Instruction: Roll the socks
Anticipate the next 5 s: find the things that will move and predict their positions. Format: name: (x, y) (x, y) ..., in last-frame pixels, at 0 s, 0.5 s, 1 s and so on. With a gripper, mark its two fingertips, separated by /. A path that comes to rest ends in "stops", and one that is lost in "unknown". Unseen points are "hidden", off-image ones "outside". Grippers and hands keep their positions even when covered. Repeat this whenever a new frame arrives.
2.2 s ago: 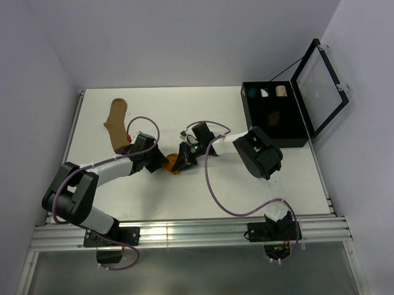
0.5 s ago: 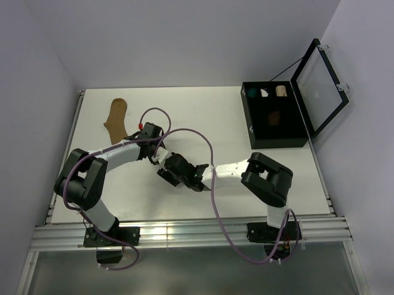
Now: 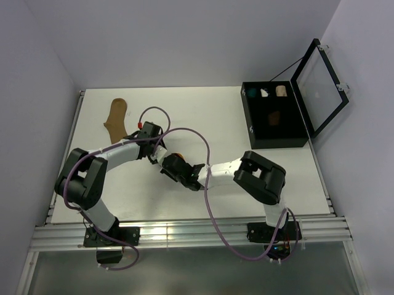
robot's left gripper: (164, 161)/(170, 158) (156, 161)/(168, 154) (156, 167)/(166, 159) (162, 165)/(170, 158) (162, 164)/(172, 156) (160, 162)/(170, 155) (164, 158)/(171, 153) stops
robot's right gripper: (173, 168)/(173, 168) (177, 167)/(177, 167) (177, 169)/(177, 169) (176, 168)/(176, 168) (177, 167)/(177, 167) (177, 166)/(177, 166) (177, 166)/(177, 166) (181, 160)/(187, 159) (166, 166)/(176, 157) (169, 171)/(178, 161) (174, 165)/(176, 164)

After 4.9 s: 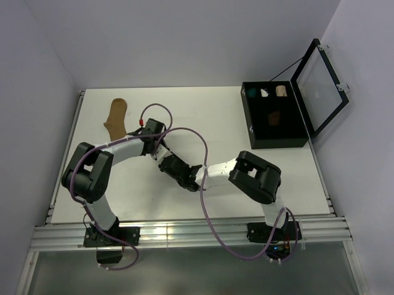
orange sock: hidden (174, 162) (198, 145) (228, 119) hidden hidden (277, 133) stops
robot's left gripper: (166, 156)/(170, 155) (156, 156)/(168, 149) (119, 123)/(132, 113) (93, 134)/(110, 123) (87, 157)/(104, 145) (91, 154)/(108, 142) stops
robot's right gripper: (173, 167)/(177, 162) (181, 167)/(181, 167) (200, 153)/(201, 152) (250, 120)/(252, 120) (291, 120)/(293, 121) (289, 129)/(291, 129) (279, 135)/(280, 136) (274, 136)/(275, 137) (273, 137)/(274, 138) (271, 139)/(272, 139) (267, 135)/(274, 138)

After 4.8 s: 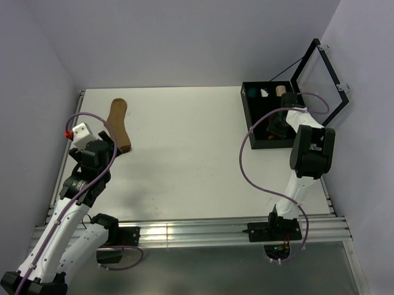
brown sock: (118, 126) (118, 126) (118, 126) (118, 126) (118, 126) (118, 126) (118, 126) (118, 126) (118, 126) (119, 126) (159, 134)
robot's left gripper: (94, 153)/(111, 143) (94, 153)/(111, 143) (94, 153)/(111, 143) (94, 153)/(111, 143) (94, 153)/(112, 143) (95, 153)/(113, 143) (102, 153)/(119, 144) (113, 145)/(129, 136) (117, 125)/(131, 116) (118, 126)/(130, 117) (158, 128)/(172, 124)
robot's right gripper: (267, 136)/(273, 138) (270, 134)/(277, 137) (277, 127)/(281, 129) (283, 129)/(284, 129) (281, 132)/(281, 132) (280, 133)/(281, 134) (282, 113)/(289, 118) (283, 107)/(300, 117) (264, 115)/(282, 121) (257, 119)/(275, 123) (256, 120)/(274, 123)

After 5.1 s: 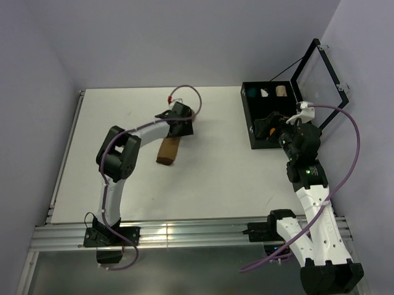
brown sock: (174, 136) (183, 150) (183, 149) (183, 148) stops
robot's left gripper: (174, 135)/(188, 133) (180, 141)/(197, 139) (136, 127)/(153, 117) (113, 151)/(131, 140) (114, 153)/(132, 143) (114, 153)/(132, 143) (115, 153)/(133, 142) (119, 152)/(136, 142) (133, 166)/(147, 155) (148, 170)/(160, 161) (157, 169)/(166, 163)
robot's right gripper: (256, 120)/(274, 124) (242, 126)/(259, 126) (193, 157)/(206, 148) (168, 180)/(175, 168) (169, 180)/(174, 172) (168, 180)/(172, 173) (168, 172)/(168, 172) (167, 167)/(167, 167) (172, 164)/(172, 164) stops

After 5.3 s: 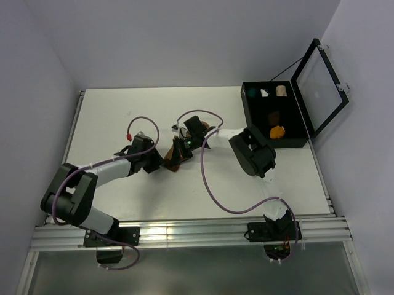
brown sock: (184, 146) (184, 146) (185, 145) (185, 144) (183, 142) (183, 141) (182, 141) (183, 141) (183, 149) (183, 155) (184, 155)
robot's left gripper: (159, 167)/(165, 162) (162, 162)/(166, 160) (163, 162)/(166, 159) (163, 162)/(166, 159) (163, 161)/(166, 159) (163, 161)/(166, 159) (163, 161)/(166, 159) (163, 161)/(166, 159) (162, 160)/(165, 158) (146, 162)/(156, 154) (151, 173)/(160, 164)
robot's right gripper: (170, 166)/(170, 166) (169, 166)/(171, 166) (172, 156)/(175, 156) (168, 162)/(170, 162) (175, 166)/(177, 165) (170, 163)/(174, 159) (172, 167)/(176, 161) (171, 166)/(175, 161) (171, 168)/(171, 168) (168, 173)/(168, 173) (168, 174)/(168, 174)

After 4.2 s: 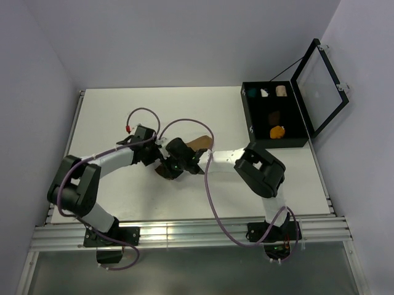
robot's left gripper: (155, 160)/(161, 156) (147, 172)/(157, 163) (156, 170)/(163, 163) (163, 165)/(163, 165) (164, 162)/(164, 162) (164, 162)/(164, 162) (164, 162)/(164, 162) (159, 164)/(165, 160) (155, 163)/(163, 155) (161, 166)/(168, 159) (166, 165)/(170, 161)
robot's right gripper: (166, 175)/(166, 175) (169, 173)/(169, 173) (167, 174)/(167, 174) (168, 171)/(172, 171) (165, 170)/(174, 161) (166, 175)/(172, 166) (167, 169)/(167, 169) (166, 170)/(166, 170) (172, 167)/(172, 167) stops

